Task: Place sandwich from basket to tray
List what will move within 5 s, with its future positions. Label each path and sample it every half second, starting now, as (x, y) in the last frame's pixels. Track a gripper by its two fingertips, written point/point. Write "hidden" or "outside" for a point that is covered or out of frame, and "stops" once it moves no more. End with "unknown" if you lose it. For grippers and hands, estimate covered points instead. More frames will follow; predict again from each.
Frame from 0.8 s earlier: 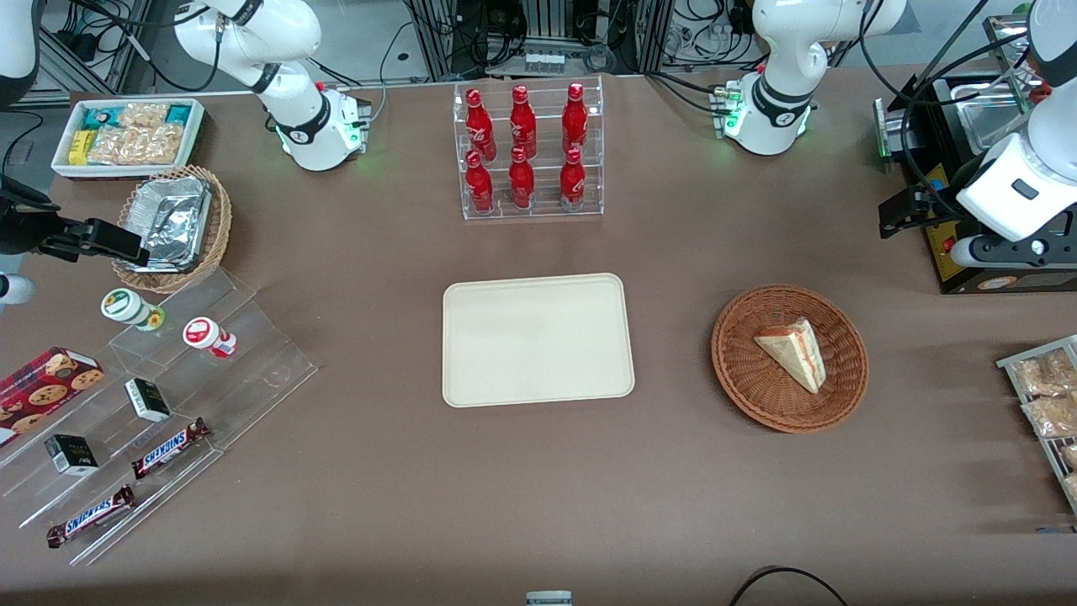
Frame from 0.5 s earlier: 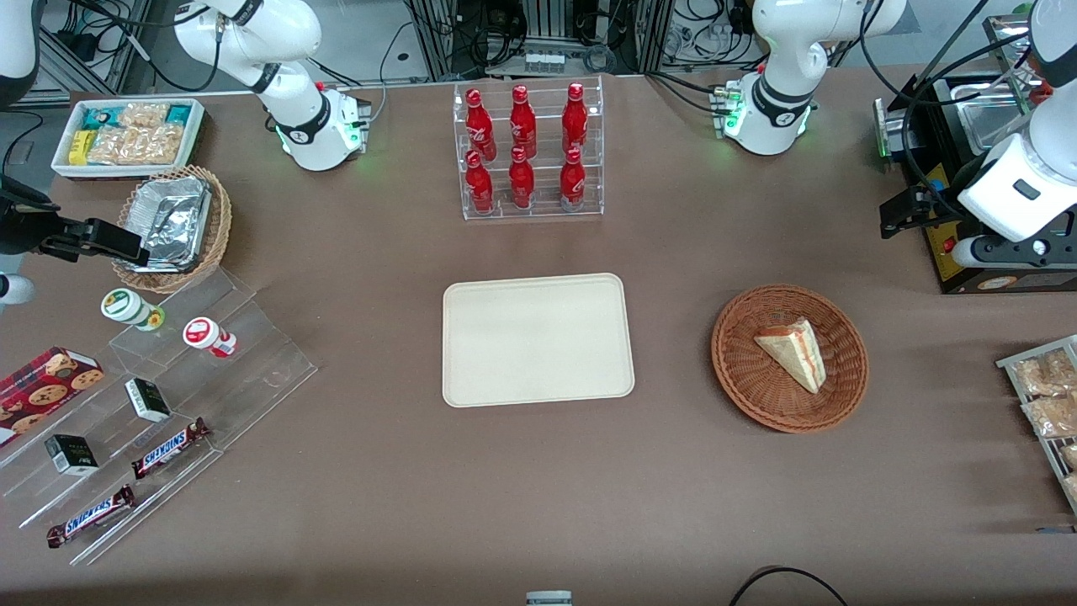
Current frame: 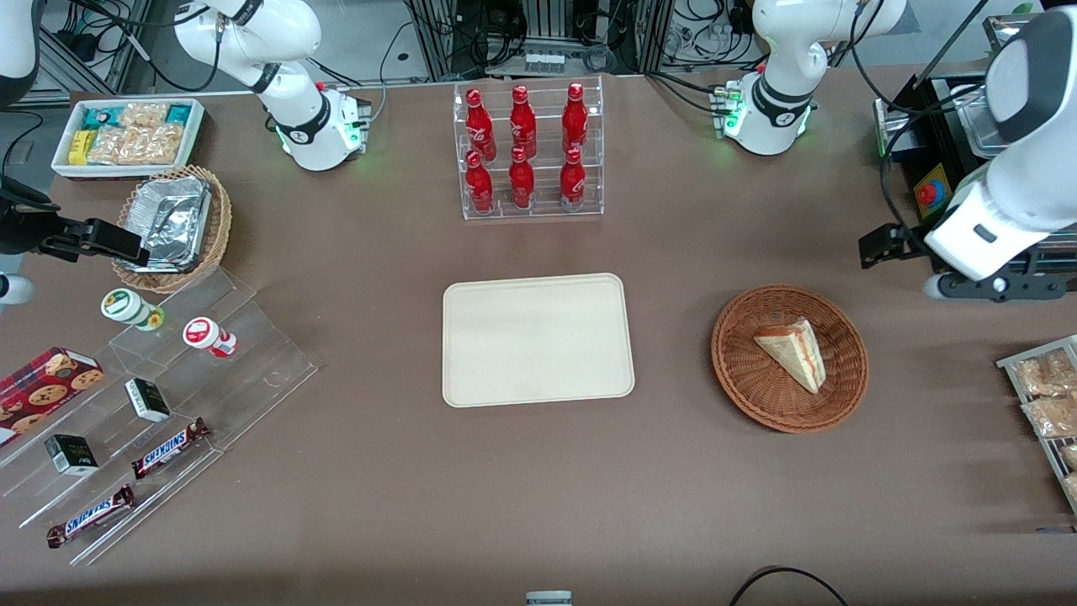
triangular sandwich: (794, 352) (794, 352) (794, 352) (794, 352) (794, 352) (794, 352) (794, 352) (796, 351) (729, 346) (636, 341) (584, 340)
gripper: (866, 262)/(932, 263) (832, 296)/(890, 297) (808, 323)/(862, 321) (800, 339)/(846, 323) (797, 346)/(834, 320) (789, 345)/(824, 319) (780, 353)/(811, 328) (793, 344)/(806, 334) (727, 328)/(736, 325) (631, 318)/(640, 316) (564, 321)/(572, 320)

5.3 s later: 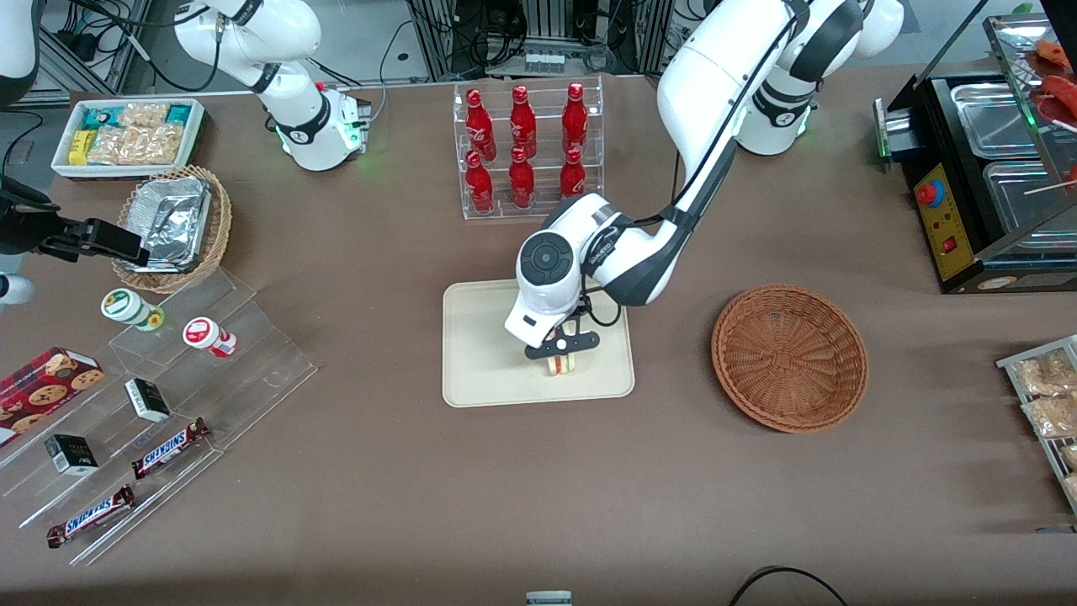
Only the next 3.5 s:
gripper: (552, 323)/(560, 321) (548, 323)/(556, 321) (544, 325)/(555, 322) (524, 328)/(566, 316) (544, 324)/(595, 314) (627, 333)/(681, 323) (725, 326)/(783, 321) (801, 278)/(862, 278)

